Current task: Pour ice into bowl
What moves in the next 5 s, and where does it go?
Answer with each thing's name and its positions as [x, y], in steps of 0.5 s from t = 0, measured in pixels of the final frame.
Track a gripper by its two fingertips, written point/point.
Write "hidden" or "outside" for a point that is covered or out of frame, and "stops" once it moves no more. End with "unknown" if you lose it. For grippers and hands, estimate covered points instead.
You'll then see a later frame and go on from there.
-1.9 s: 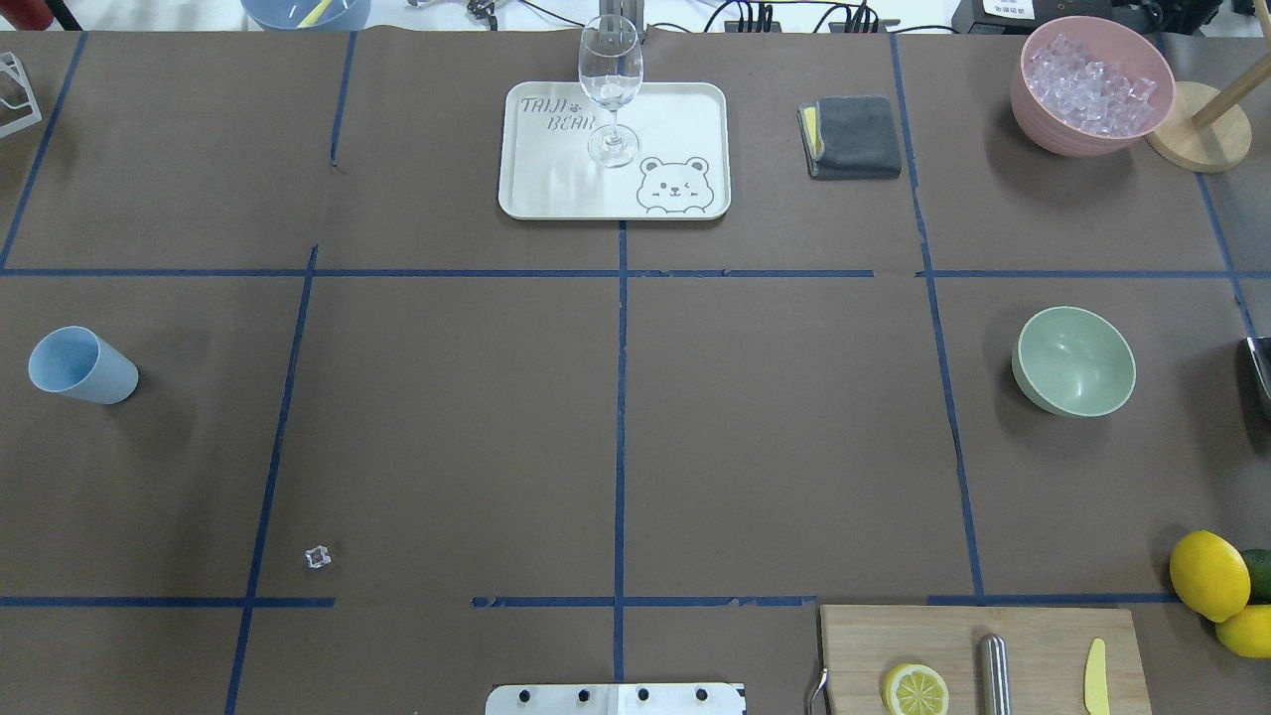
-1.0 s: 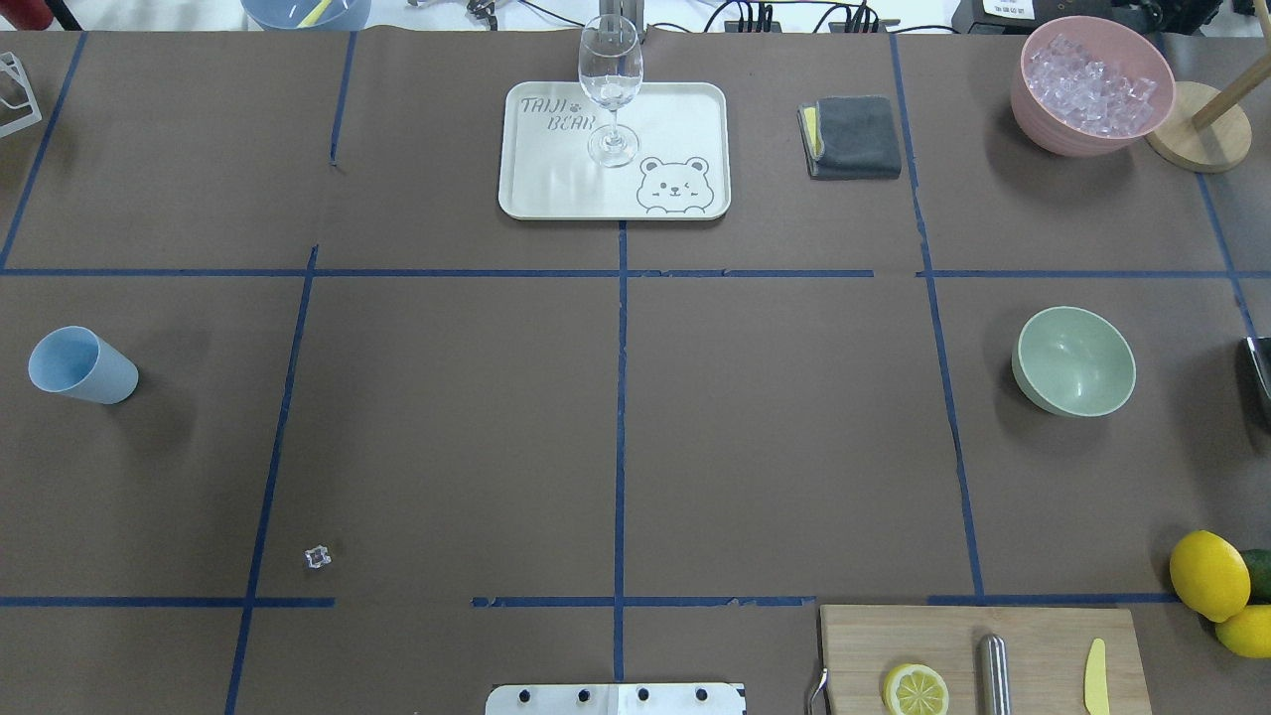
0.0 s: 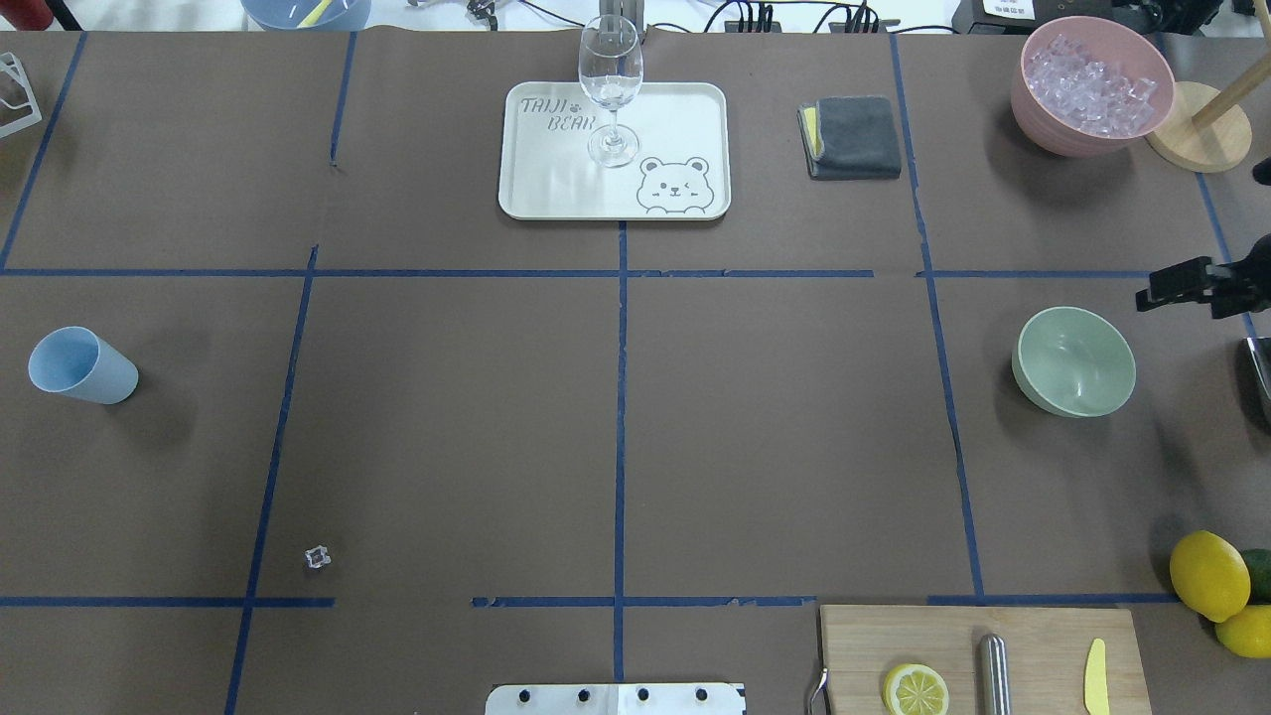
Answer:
green bowl: [1074, 362] [1074, 362] [1070, 362] [1058, 356] [920, 286] [721, 314] [551, 349] [490, 357] [471, 370] stops
robot's left gripper: outside outside outside outside outside outside/[23, 381] outside/[64, 416] [16, 401]/[93, 400] [37, 382]/[114, 382] [47, 368]/[124, 367] [58, 362]/[134, 361]
robot's right gripper: [1148, 301]/[1219, 308] [1088, 361]/[1156, 368] [1088, 376]/[1124, 379] [1090, 364]/[1093, 364] [979, 300]/[982, 301] [747, 332]/[751, 333] [595, 369]/[600, 370] [534, 372]/[538, 373] [526, 388]/[530, 389] [493, 383]/[528, 395] [457, 365]/[531, 392]

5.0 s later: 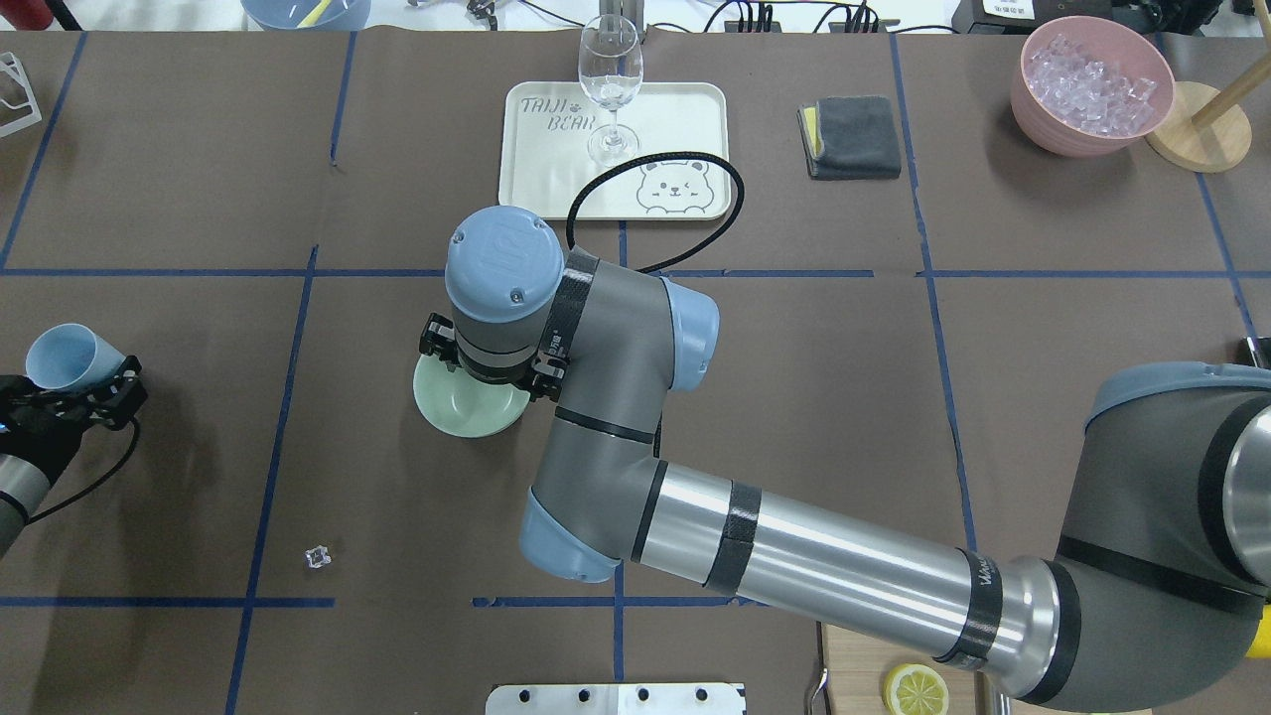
light blue cup: [79, 362] [87, 355] [96, 342] [152, 319] [210, 297] [279, 290] [348, 283] [368, 303] [376, 321] [367, 319] [367, 315]
clear ice cubes: hidden hidden hidden hidden hidden hidden [352, 296] hidden hidden hidden [463, 367]
robot's left gripper: [59, 362]/[135, 361] [80, 355]/[148, 353] [90, 340]/[147, 343] [126, 316]/[184, 323] [206, 287]/[265, 304] [258, 275]/[315, 301] [322, 263]/[372, 297] [338, 270]/[374, 309] [353, 281]/[372, 321] [357, 279]/[360, 316] [361, 275]/[355, 310]
robot's right gripper: [456, 365]/[531, 392] [460, 345]/[534, 374] [489, 301]/[562, 333] [604, 290]/[676, 318] [683, 299]/[755, 324] [696, 306]/[769, 331] [692, 308]/[765, 332] [688, 310]/[762, 334] stops

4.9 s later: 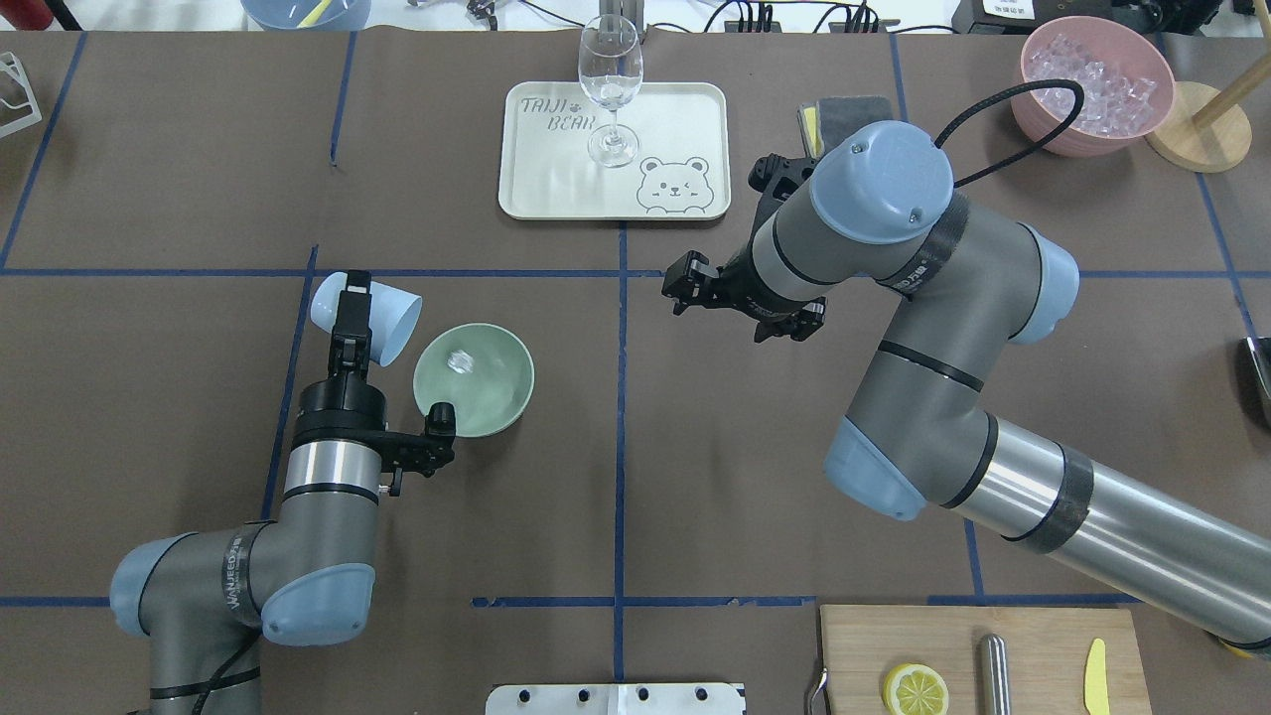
light blue cup: [367, 316] [367, 312] [373, 309] [379, 306] [387, 305] [353, 308] [301, 311] [204, 317] [122, 325] [64, 334] [68, 337]
clear ice cubes: [461, 362] [471, 385] [477, 388] stops
robot's left gripper: [360, 276]/[356, 311] [364, 274]/[355, 309] [366, 273]/[354, 307] [374, 268]/[365, 303] [379, 263]/[377, 300] [365, 270]/[358, 310] [289, 262]/[293, 308] [176, 276]/[213, 323] [97, 302]/[154, 340] [56, 322]/[119, 346] [66, 336]/[124, 346]
robot's right gripper: [679, 308]/[753, 333] [679, 308]/[753, 333] [677, 307]/[751, 332] [676, 308]/[750, 333] [675, 309]/[749, 333] [672, 307]/[747, 332] [668, 306]/[743, 331] [660, 304]/[735, 329] [649, 310]/[725, 336] [620, 327]/[696, 351] [530, 345]/[607, 365]

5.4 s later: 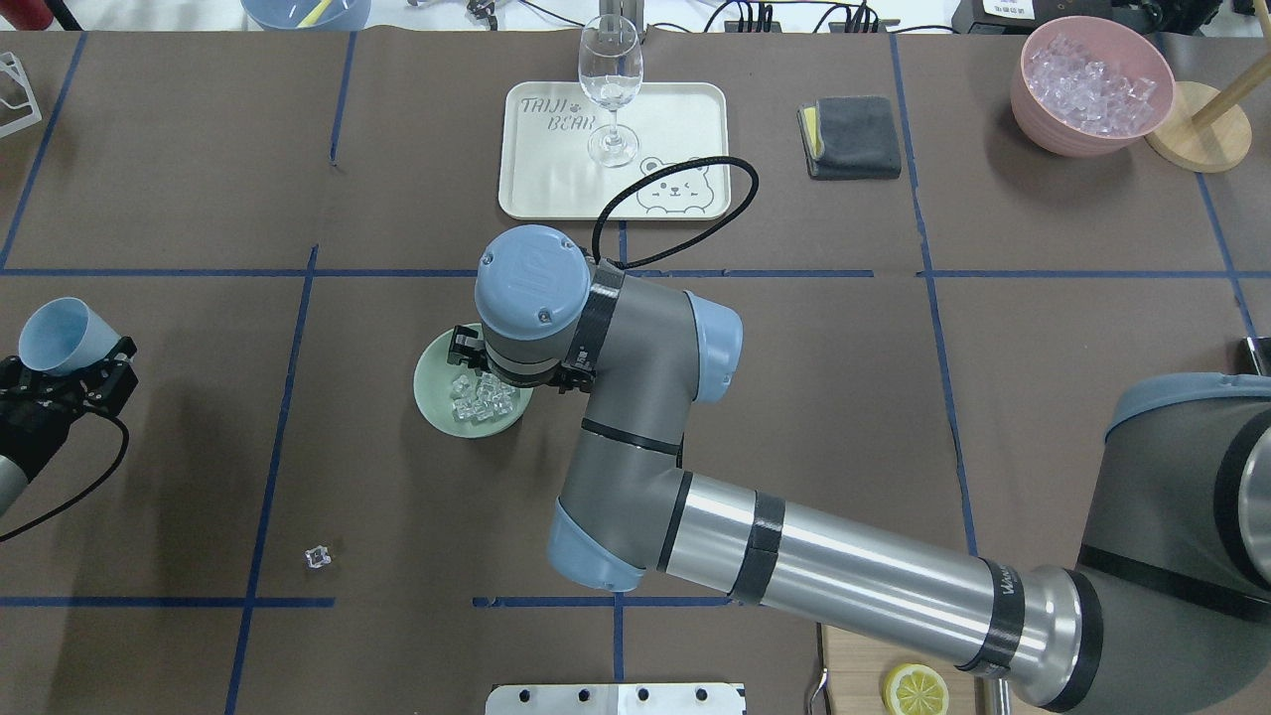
green bowl: [473, 379] [473, 379] [472, 380] [461, 387] [454, 364] [458, 337] [498, 309] [562, 317] [625, 325] [695, 333] [835, 342]
light blue cup: [72, 340] [76, 340] [77, 342] [76, 344] [81, 346] [89, 351] [101, 364] stops
clear ice cubes: [483, 393] [483, 393] [482, 394] [473, 401] [467, 379] [472, 353] [509, 327] [570, 335] [630, 342] [696, 350] [825, 360]
robot's left gripper: [74, 338]/[130, 343] [78, 337]/[134, 341] [79, 338]/[135, 342] [75, 341]/[131, 346] [82, 344]/[137, 348] [82, 347]/[143, 352] [74, 352]/[150, 360] [74, 348]/[152, 361] [57, 344]/[138, 360] [39, 309]/[119, 336] outside/[77, 267]
robot's right gripper: [484, 368]/[560, 383] [490, 389]/[563, 402] [507, 397]/[544, 403] [516, 397]/[521, 397] [508, 380]/[512, 380] [510, 349]/[515, 350] [563, 323]/[568, 324] [647, 318]/[651, 318] [666, 322]/[670, 322] [743, 347]/[747, 347] [853, 370]/[858, 371]

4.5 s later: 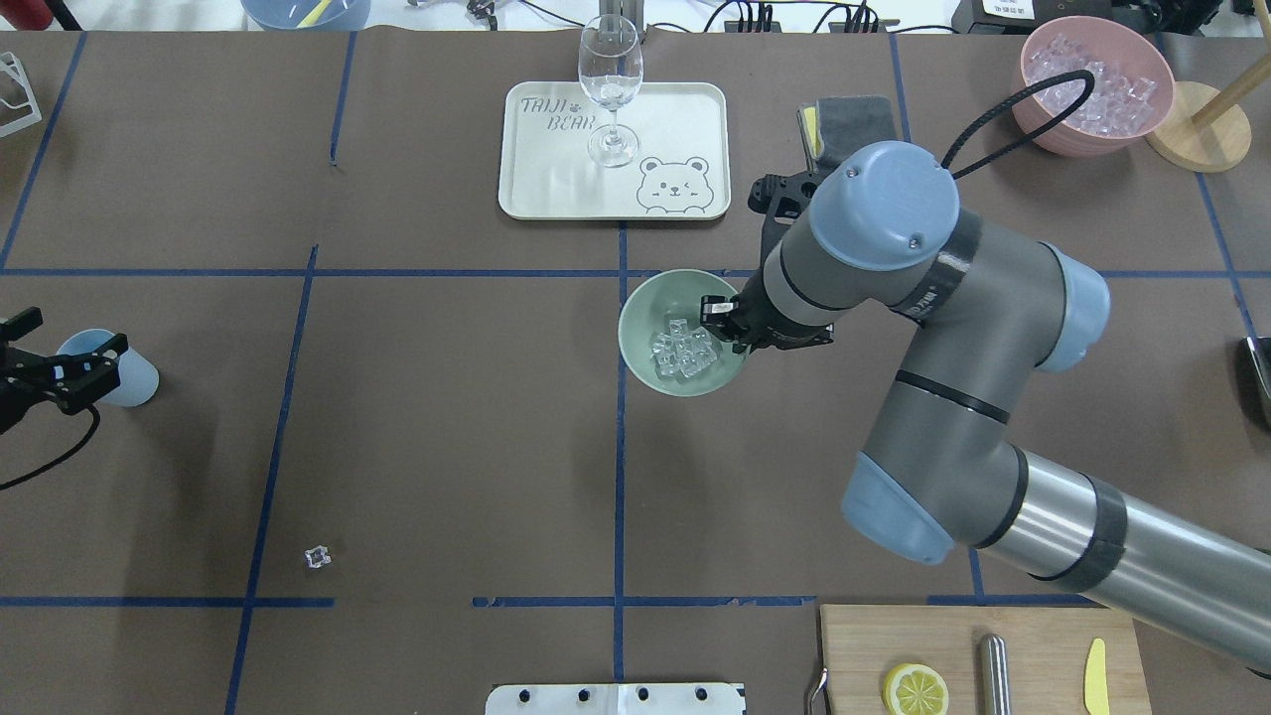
green bowl: [683, 332] [823, 341] [962, 351] [1055, 357] [1100, 359] stops
clear ice cubes: [685, 350] [814, 359] [943, 369] [1030, 373] [1074, 373] [1084, 373] stops
robot's left gripper: [42, 314]/[123, 339] outside/[81, 271] outside/[38, 214] outside/[35, 225] outside/[17, 228] outside outside outside outside outside outside
robot's right gripper: [736, 345]/[740, 345] [841, 370]/[845, 371] [995, 362]/[1000, 362] [1119, 353]/[1123, 353] [1148, 358]/[1160, 358] [1160, 333]/[1224, 338] outside outside outside outside outside

